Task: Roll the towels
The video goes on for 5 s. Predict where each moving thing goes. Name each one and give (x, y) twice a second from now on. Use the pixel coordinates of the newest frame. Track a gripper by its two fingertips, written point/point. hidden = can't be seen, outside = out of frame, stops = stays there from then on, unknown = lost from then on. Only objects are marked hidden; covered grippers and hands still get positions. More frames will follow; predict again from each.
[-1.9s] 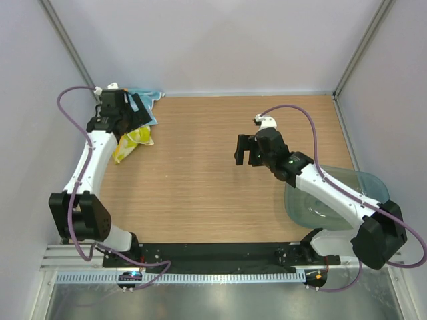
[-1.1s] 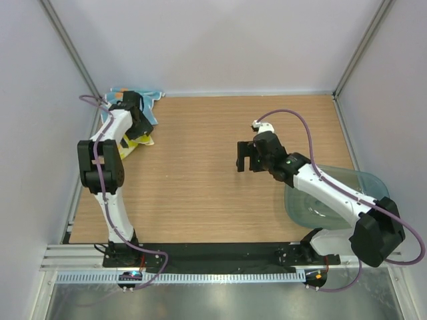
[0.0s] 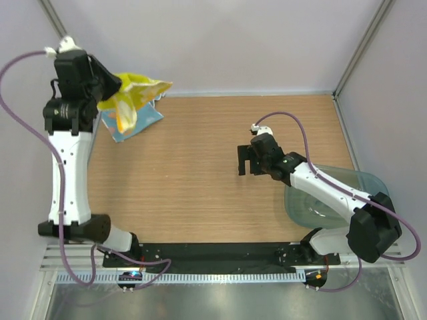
yellow-green patterned towel: (131, 98) (162, 167) (162, 168) (162, 168) (181, 165) (205, 161) (221, 159) stops
robot's left gripper: (121, 79)/(121, 79) (141, 169)/(159, 159) (136, 178)/(155, 167) (133, 183)/(152, 174) (132, 184)/(151, 176) (148, 184)/(166, 178) (169, 156)/(187, 151) (189, 141)/(202, 138) (197, 133)/(197, 133) (140, 175)/(164, 167) (142, 181)/(165, 173)
robot's right gripper: (240, 168)/(262, 165) (226, 168)/(247, 166) (180, 138)/(197, 139) (166, 144)/(180, 146) (172, 148)/(172, 148) (233, 156)/(246, 160) (241, 158)/(263, 159) (252, 164)/(275, 164) (251, 166)/(272, 165) (250, 167)/(271, 167) (251, 170)/(272, 170)

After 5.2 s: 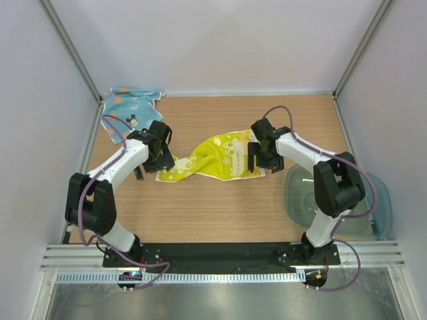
yellow-green patterned towel: (218, 158) (217, 158) (216, 158) (214, 159) (211, 163) (207, 166) (209, 161) (209, 134) (211, 171) stops
robot's left gripper: (144, 178)/(166, 169) (147, 179)/(166, 169) (149, 179)/(166, 171) (156, 182)/(160, 180) (156, 173)/(156, 173) (146, 166)/(146, 166) (157, 133)/(157, 133) (151, 137)/(152, 136) (135, 194)/(156, 183) (145, 182)/(163, 172) (166, 160)/(179, 151)
robot's right gripper: (253, 171)/(273, 172) (258, 174)/(268, 175) (260, 174)/(262, 174) (260, 174)/(262, 174) (261, 170)/(263, 171) (271, 160)/(273, 160) (261, 137)/(263, 137) (268, 145)/(270, 145) (262, 180)/(283, 186) (256, 163)/(267, 166) (250, 158)/(255, 160)

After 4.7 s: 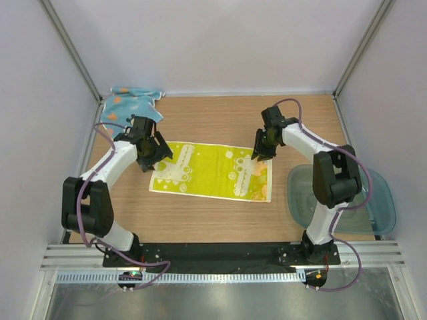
robot's left gripper: (155, 168)/(171, 158) (166, 165)/(179, 155) (152, 166)/(166, 156) (145, 161)/(159, 150) (151, 176)/(166, 165) (160, 166)/(174, 156) (145, 165)/(159, 154) (148, 169)/(156, 163) (149, 167)/(149, 167) (142, 169)/(147, 166) (145, 194)/(153, 189)
robot's right gripper: (253, 158)/(258, 160) (248, 154)/(253, 156) (245, 151)/(250, 153) (241, 147)/(253, 150) (254, 155)/(268, 159) (255, 158)/(269, 161) (256, 160)/(270, 163) (256, 160)/(270, 162) (256, 160)/(271, 162) (257, 160)/(271, 162) (263, 178)/(278, 181)

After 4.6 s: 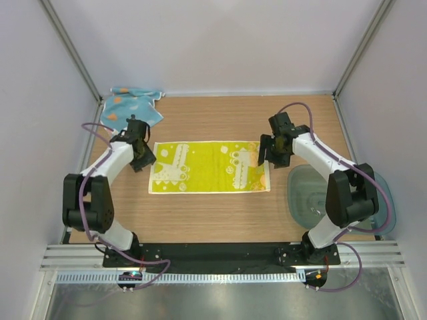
robot's left gripper: (142, 169)/(151, 164) (145, 198)/(153, 192) (148, 196)/(154, 191) (150, 191)/(150, 191) (148, 187)/(148, 187) (148, 188)/(148, 188) (148, 188)/(148, 188) (146, 187)/(146, 187) (144, 192)/(144, 192) (147, 177)/(147, 177) (149, 158)/(149, 158)
robot's right gripper: (259, 164)/(275, 167) (262, 178)/(278, 181) (263, 176)/(278, 179) (261, 175)/(276, 178) (265, 189)/(278, 192) (266, 188)/(272, 190) (265, 190)/(268, 191) (266, 190)/(267, 190) (267, 185)/(268, 185) (263, 169)/(264, 170) (263, 152)/(264, 152)

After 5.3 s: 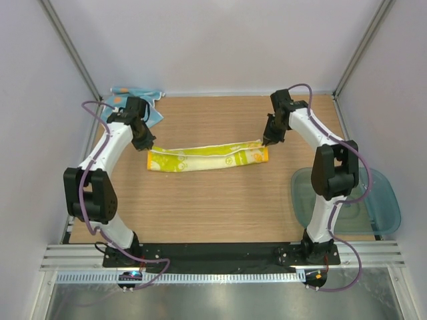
robot's left gripper: (150, 148)/(150, 148) (149, 156)/(149, 156) (136, 153)/(144, 147) (166, 156)/(166, 156) (169, 173)/(169, 173) (168, 172)/(168, 172) (164, 170)/(164, 170) (156, 168)/(156, 168) (153, 168)/(153, 168) (152, 168)/(153, 167) (141, 153)/(150, 147)
robot's right gripper: (264, 145)/(265, 145) (258, 144)/(264, 146) (259, 128)/(275, 135) (219, 146)/(219, 146) (182, 167)/(182, 167) (183, 172)/(183, 172) (208, 167)/(208, 167) (234, 161)/(234, 161) (248, 157)/(248, 157) (270, 145)/(271, 146) (269, 139)/(281, 148)

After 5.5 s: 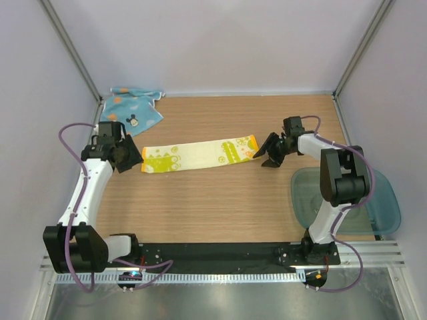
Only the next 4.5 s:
yellow-green patterned towel: (201, 155) (201, 155) (207, 155) (211, 156) (204, 156) (196, 156) (191, 158) (187, 159) stops
robot's right gripper: (254, 157)/(262, 165) (252, 155)/(259, 161) (261, 157)/(262, 157) (268, 152)/(269, 152) (225, 137)/(226, 137) (196, 144)/(197, 144) (183, 152)/(184, 152) (173, 156)/(174, 156) (158, 165)/(167, 162) (169, 159)/(185, 157)

